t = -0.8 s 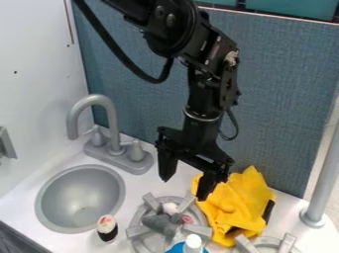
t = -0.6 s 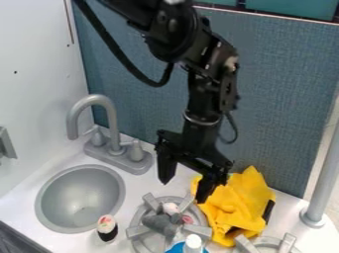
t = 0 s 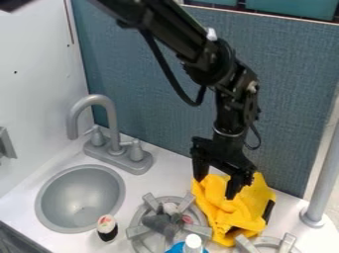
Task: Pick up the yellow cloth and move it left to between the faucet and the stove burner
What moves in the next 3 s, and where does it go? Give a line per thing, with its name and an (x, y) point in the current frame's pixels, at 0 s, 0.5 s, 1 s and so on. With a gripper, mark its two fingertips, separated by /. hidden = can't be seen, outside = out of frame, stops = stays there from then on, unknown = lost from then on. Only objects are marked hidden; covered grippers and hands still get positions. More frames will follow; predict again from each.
yellow cloth: (235, 206) (235, 206) (234, 207) (226, 198) (197, 187) (169, 176) (151, 170)
black robot gripper: (199, 182)/(229, 200) (212, 190)/(239, 207) (215, 205)/(238, 222) (206, 196)/(231, 210) (176, 184)/(202, 194) (145, 172)/(172, 178) (127, 165)/(155, 169)

